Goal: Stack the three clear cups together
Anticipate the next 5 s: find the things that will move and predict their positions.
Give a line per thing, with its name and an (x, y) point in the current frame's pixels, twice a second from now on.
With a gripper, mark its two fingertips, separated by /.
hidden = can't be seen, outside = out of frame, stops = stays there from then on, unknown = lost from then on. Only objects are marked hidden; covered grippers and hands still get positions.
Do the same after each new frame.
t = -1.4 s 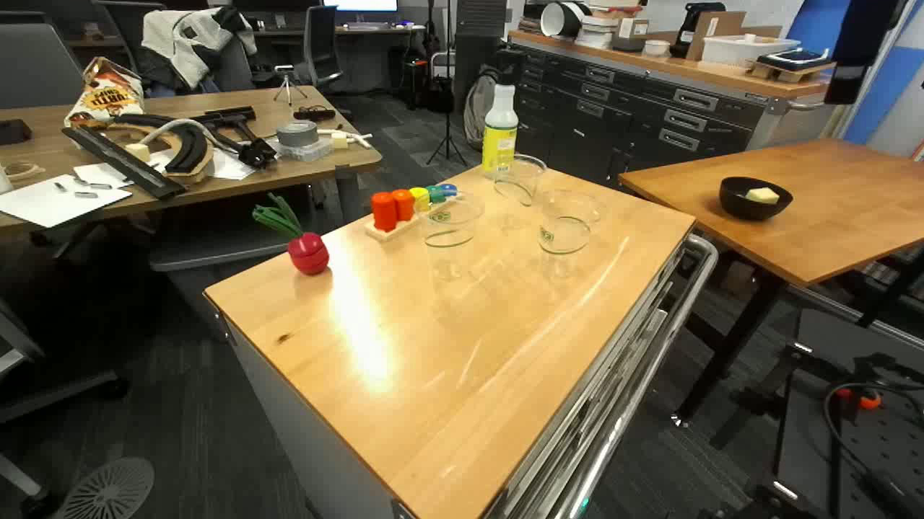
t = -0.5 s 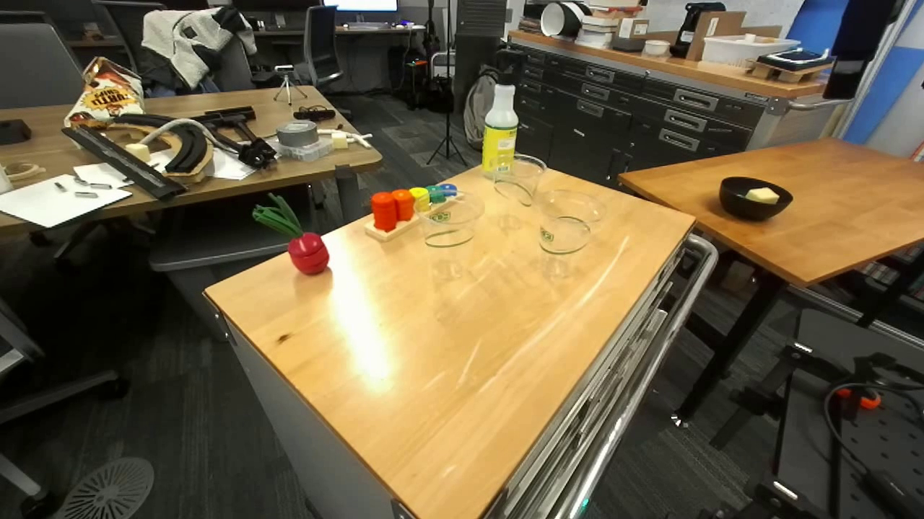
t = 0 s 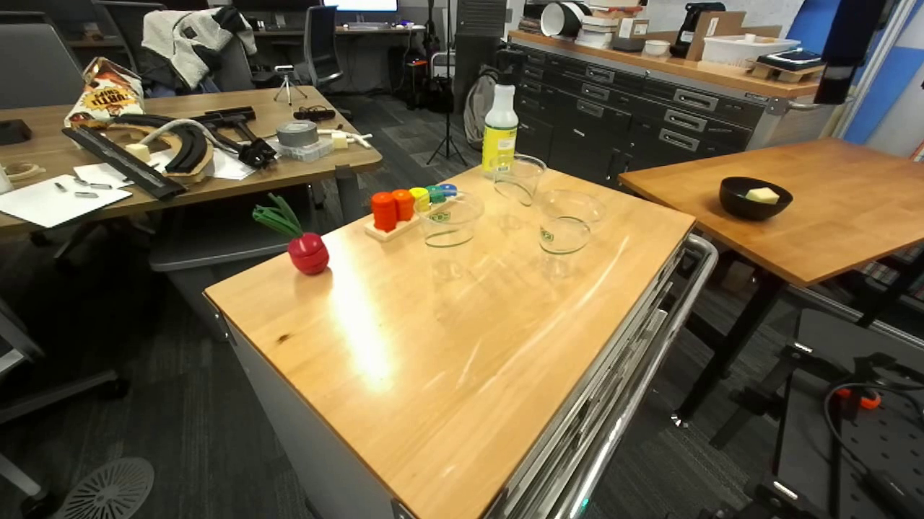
clear plastic cup: (564, 234) (564, 234) (564, 234) (564, 234) (564, 234) (563, 229) (562, 224) (573, 193) (554, 126) (528, 107) (503, 131)
gripper: (849, 66)/(829, 102) (746, 94)/(723, 122) (663, 139)/(637, 164) (622, 175)/(594, 196) (604, 199)/(576, 220) (583, 215)/(568, 222) (572, 213)/(570, 214) (594, 175)/(592, 176) (594, 66)/(592, 66) (546, 103)/(544, 103) (523, 114)/(521, 114)

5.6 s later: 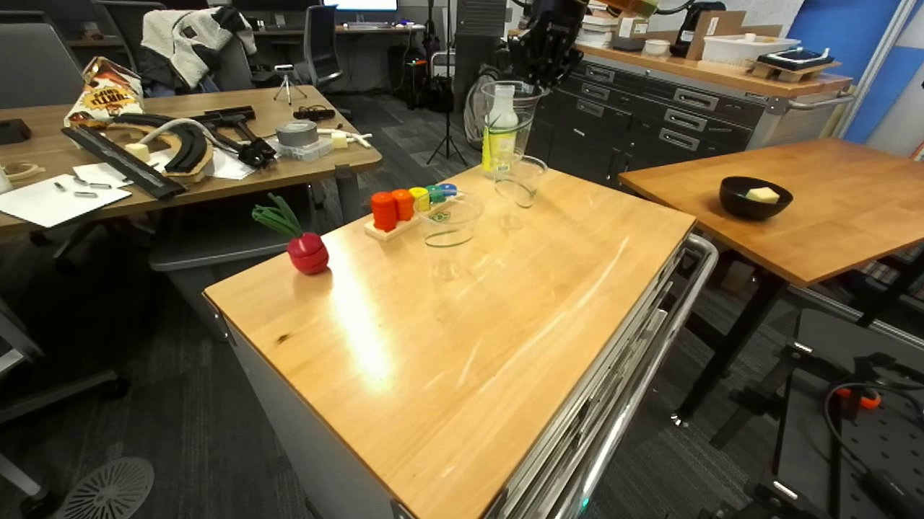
clear plastic cup: (505, 125) (508, 147) (524, 161) (523, 185) (523, 185) (524, 185) (525, 186) (522, 177) (517, 159) (500, 97) (471, 86)
clear plastic cup: (517, 193) (508, 188) (520, 192) (521, 189) (521, 189) (523, 189) (523, 190) (521, 182) (517, 163) (500, 103) (471, 92)
gripper: (532, 112)/(529, 112) (529, 134)/(526, 134) (544, 150)/(541, 151) (545, 151)/(521, 153) (555, 132)/(516, 137) (572, 157)/(534, 167) (563, 182)/(535, 188) (539, 180)/(534, 180) (540, 175)/(538, 175) (530, 78)/(527, 78) (497, 81)/(494, 80)

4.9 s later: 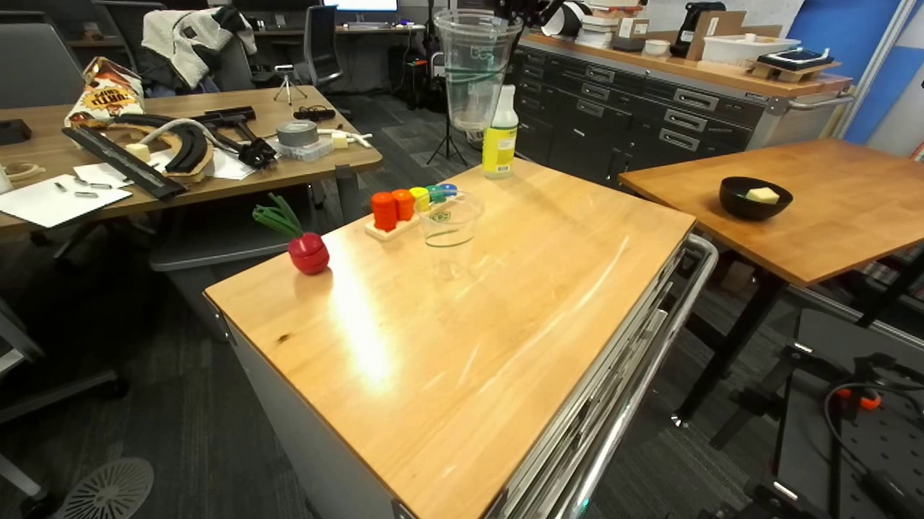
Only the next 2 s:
clear plastic cup: (475, 66) (461, 139) (456, 172) (453, 203) (453, 228)
clear plastic cup: (475, 72) (461, 145) (456, 178) (453, 208) (453, 232)
gripper: (504, 62)/(501, 61) (491, 131)/(488, 131) (481, 166)/(478, 166) (483, 183)/(466, 184) (513, 165)/(471, 174)

